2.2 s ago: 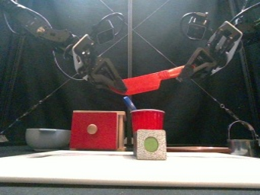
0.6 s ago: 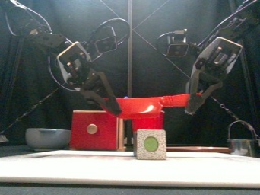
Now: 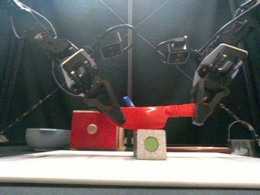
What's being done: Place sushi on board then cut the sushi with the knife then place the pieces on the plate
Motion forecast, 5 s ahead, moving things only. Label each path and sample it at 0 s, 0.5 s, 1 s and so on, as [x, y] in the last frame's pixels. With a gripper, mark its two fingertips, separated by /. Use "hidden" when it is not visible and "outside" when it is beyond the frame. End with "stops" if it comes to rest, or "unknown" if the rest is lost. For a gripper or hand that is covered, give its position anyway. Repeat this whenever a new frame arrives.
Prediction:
red plastic knife: [152, 116] [153, 118] [154, 118] [154, 118] [154, 118] [154, 120] [154, 127] [153, 124] [152, 120] [152, 117] [154, 115]
left gripper: [123, 123]/[121, 121] [124, 125]/[122, 123] [125, 124]/[123, 122] [124, 124]/[122, 122] [124, 124]/[122, 122] [123, 125]/[121, 123] [123, 134]/[121, 131] [123, 129]/[121, 127] [123, 124]/[121, 122] [123, 121]/[121, 119] [123, 120]/[121, 117]
right gripper: [198, 125]/[195, 122] [199, 128]/[197, 125] [201, 129]/[198, 127] [201, 129]/[198, 126] [201, 130]/[198, 127] [201, 135]/[198, 132] [202, 141]/[199, 138] [200, 138]/[197, 136] [199, 136]/[196, 133] [200, 133]/[197, 130] [205, 130]/[201, 127]

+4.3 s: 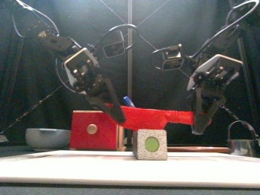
red plastic knife: [152, 118] [153, 116] [154, 114] [156, 117] [155, 117] [154, 115] [154, 116] [154, 117] [155, 123] [155, 131] [156, 139]
left gripper: [123, 122]/[121, 119] [123, 120]/[121, 118] [123, 119]/[121, 116] [124, 123]/[122, 121] [124, 124]/[122, 121] [123, 121]/[122, 119] [123, 123]/[121, 120] [123, 125]/[121, 122] [122, 131]/[120, 128] [121, 140]/[119, 137] [120, 149]/[118, 146]
right gripper: [197, 134]/[195, 131] [203, 131]/[199, 128] [208, 129]/[204, 126] [208, 131]/[204, 128] [207, 132]/[204, 129] [206, 130]/[203, 127] [206, 131]/[202, 128] [206, 132]/[202, 129] [207, 137]/[203, 134] [209, 145]/[206, 142] [211, 153]/[208, 150]

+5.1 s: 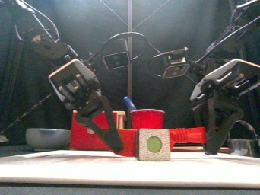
red plastic knife: [156, 141] [159, 126] [161, 112] [160, 109] [158, 113] [159, 114] [160, 115] [161, 124] [161, 136] [161, 134] [160, 120]
left gripper: [119, 151]/[118, 148] [123, 136]/[121, 134] [126, 121]/[124, 119] [126, 118]/[123, 116] [124, 121]/[122, 119] [125, 121]/[123, 119] [125, 121]/[123, 118] [123, 133]/[122, 130] [121, 147]/[120, 144] [120, 144]/[119, 140] [122, 123]/[118, 121]
right gripper: [212, 154]/[208, 152] [217, 141]/[213, 138] [222, 127]/[217, 125] [221, 124]/[216, 122] [218, 128]/[213, 125] [219, 130]/[214, 127] [220, 133]/[215, 129] [225, 142]/[219, 139] [230, 153]/[225, 150] [231, 155]/[225, 151] [226, 143]/[221, 139]

